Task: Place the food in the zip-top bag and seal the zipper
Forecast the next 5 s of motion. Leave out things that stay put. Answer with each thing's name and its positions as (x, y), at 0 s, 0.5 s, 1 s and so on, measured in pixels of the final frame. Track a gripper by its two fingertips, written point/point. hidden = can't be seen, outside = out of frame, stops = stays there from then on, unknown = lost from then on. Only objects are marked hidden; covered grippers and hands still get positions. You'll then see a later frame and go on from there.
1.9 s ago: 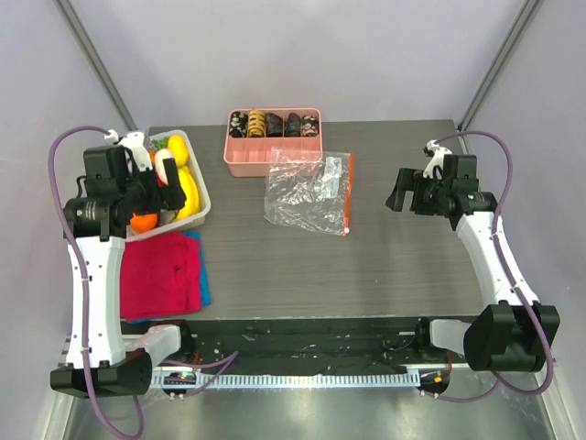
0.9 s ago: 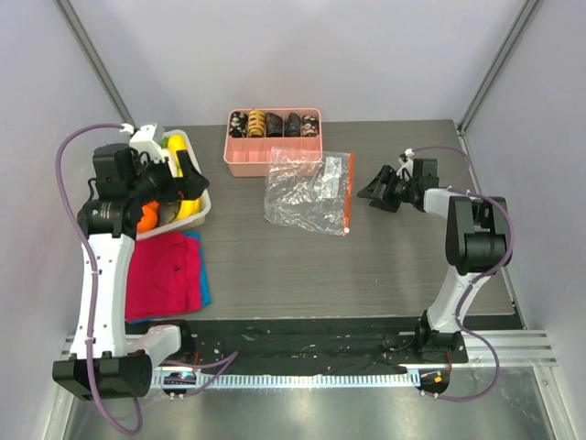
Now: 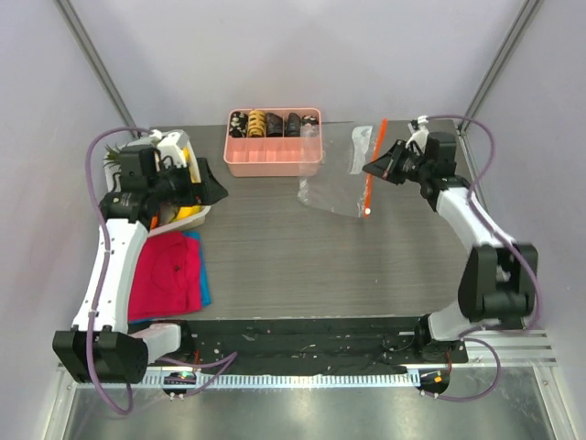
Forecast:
clear zip-top bag with orange zipper: (340, 169) (357, 185) (344, 190) (341, 193) (341, 200) (344, 202) (342, 211) (338, 221) (332, 227) (331, 218) (332, 223)
robot's left gripper: (202, 193)/(227, 192) (288, 187)/(312, 197) (327, 192)/(353, 206) (344, 205)/(346, 206) (335, 200)/(335, 200) (339, 202)/(339, 202) (339, 208)/(340, 209) (343, 211)/(343, 211) (341, 217)/(341, 217) (340, 218)/(340, 218) (332, 212)/(337, 217)
robot's right gripper: (364, 170)/(364, 170) (371, 185)/(371, 185) (354, 186)/(354, 186) (351, 184)/(356, 188) (358, 178)/(373, 181) (360, 159)/(364, 163) (358, 161)/(360, 164) (353, 170)/(355, 173) (345, 188)/(347, 190) (338, 187)/(340, 191) (338, 198)/(338, 198)

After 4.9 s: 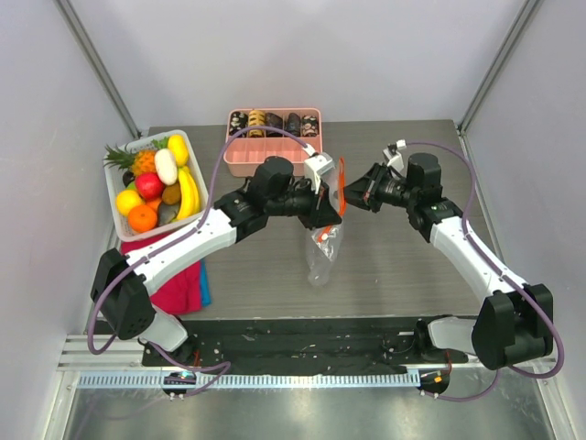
clear zip-top bag with orange zipper: (326, 225) (345, 221) (360, 218) (360, 221) (359, 221) (355, 218) (345, 216) (341, 219) (348, 221) (354, 222) (357, 223)
robot's left gripper: (340, 218)/(340, 218) (288, 185)/(311, 194) (309, 195)/(330, 196) (317, 197)/(333, 197) (325, 191)/(337, 191) (310, 202)/(314, 202) (300, 202)/(301, 202) (291, 204)/(302, 208) (218, 169)/(243, 169) (132, 166)/(157, 153) (150, 168)/(174, 157)
robot's right gripper: (335, 195)/(335, 195) (353, 187)/(353, 187) (346, 200)/(346, 200) (339, 202)/(339, 202) (337, 203)/(338, 203) (352, 198)/(353, 198) (355, 192)/(355, 192) (356, 206)/(356, 206) (342, 203)/(342, 203) (337, 206)/(337, 206) (337, 206)/(337, 206)

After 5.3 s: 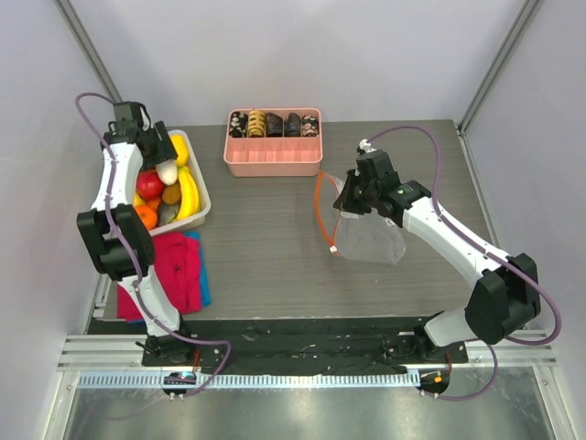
clear zip-top bag with orange zipper: (357, 223) (352, 219) (330, 208) (302, 209) (300, 219) (300, 223) (304, 217) (310, 212) (313, 212) (316, 214) (316, 216)
white radish with green leaves: (165, 162) (165, 153) (192, 123) (296, 138) (319, 164) (310, 177) (303, 196) (307, 211) (311, 216) (315, 217) (317, 218)
robot's left gripper: (154, 166)/(174, 158) (155, 160)/(170, 153) (170, 114)/(187, 111) (291, 136)/(304, 145) (310, 160)/(325, 167) (298, 174)/(313, 183) (293, 193)/(307, 200) (270, 186)/(295, 193) (276, 196)/(301, 199) (306, 198)/(313, 198) (306, 204)/(306, 204)
robot's right gripper: (337, 206)/(337, 206) (336, 203)/(337, 203) (324, 190)/(325, 190) (310, 186)/(310, 186) (312, 192)/(312, 192) (317, 193)/(317, 193) (318, 191)/(318, 191) (319, 192)/(319, 192) (322, 194)/(322, 194) (321, 200)/(322, 200) (329, 203)/(333, 204)

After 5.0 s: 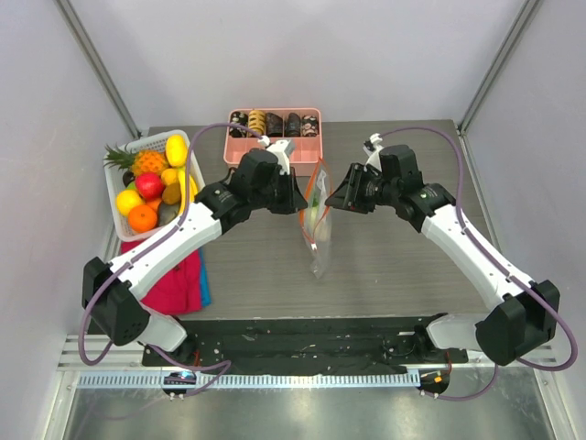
clear zip-top bag with orange zipper: (316, 216) (317, 218) (328, 223) stops
white radish with green leaves: (317, 217) (320, 221) (338, 228) (341, 230) stops
orange: (142, 218) (142, 218) (142, 218) hidden (142, 218) (142, 218) (142, 218) (142, 217) (151, 190) (288, 171) (315, 213)
robot's left gripper: (306, 204)/(306, 204) (299, 203)/(299, 203) (285, 210)/(286, 210) (190, 181)/(219, 174) (121, 193)/(149, 178) (116, 213)/(148, 206) (129, 219)/(160, 216) (127, 220)/(156, 218) (132, 197)/(158, 196) (272, 162)/(292, 173) (309, 210)/(326, 217)
robot's right gripper: (327, 203)/(334, 205) (331, 201)/(331, 201) (348, 200)/(348, 200) (337, 204)/(337, 204) stops

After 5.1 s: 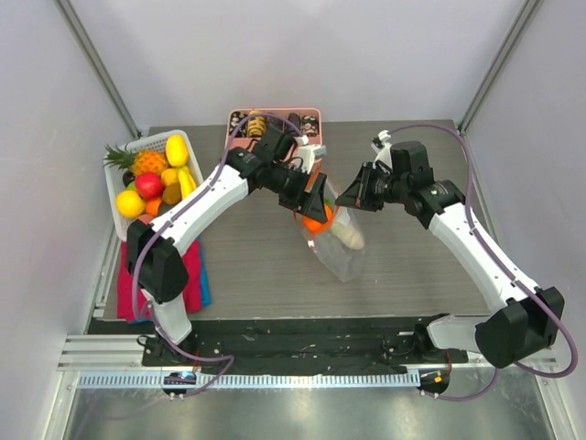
clear zip-top bag with orange zipper: (331, 225) (330, 223) (326, 211) (330, 213) (329, 213) (327, 212) (326, 212) (326, 212) (328, 213) (330, 215) (329, 219)
white radish with green leaves: (344, 230) (339, 220) (327, 213) (335, 217) (335, 218) (333, 219) (333, 220) stops
orange: (318, 218) (352, 252) (329, 249) (333, 251) (333, 253) (332, 253) (332, 253) (333, 253) (333, 254) stops
toy pineapple: (139, 162) (139, 162) (139, 162) (139, 162) (139, 162) (137, 160) (134, 157) (128, 134) (159, 104) (298, 142) (319, 186)
robot's left gripper: (310, 215)/(326, 221) (287, 201)/(309, 207) (149, 149)/(176, 135) (117, 167)/(139, 144) (120, 176)/(134, 152) (122, 172)/(131, 149) (119, 161)/(125, 148) (101, 135)/(106, 124) (143, 81)/(153, 75) (301, 118)/(312, 122) (316, 163)/(326, 167)

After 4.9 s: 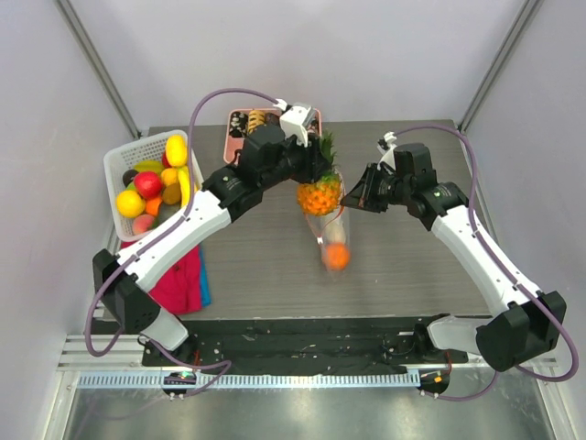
clear zip-top bag with orange zipper: (330, 218) (329, 221) (331, 226) (336, 234) (334, 227) (330, 221) (337, 236) (325, 240) (322, 223) (333, 217) (334, 219)
white radish with green leaves: (334, 224) (335, 225) (338, 228) (344, 234) (341, 231) (341, 228) (353, 246) (333, 246) hidden (347, 231) (348, 231)
orange: (336, 257) (338, 258) (342, 260) (355, 267) (350, 262) (337, 259) (354, 276) (342, 276) (342, 251) (352, 252) (353, 251)
toy pineapple: (320, 183) (317, 195) (318, 198) (316, 215) (320, 203) (326, 195) (330, 224) (324, 235) (329, 229) (336, 223) (335, 225)
robot's left gripper: (320, 160)/(330, 163) (321, 172)/(332, 176) (312, 176)/(323, 176) (314, 194)/(325, 194) (313, 180)/(325, 178) (315, 178)/(326, 174) (327, 203)/(337, 203) (330, 214)/(341, 217) (307, 209)/(334, 214) (217, 165)/(246, 158) (135, 170)/(166, 176)

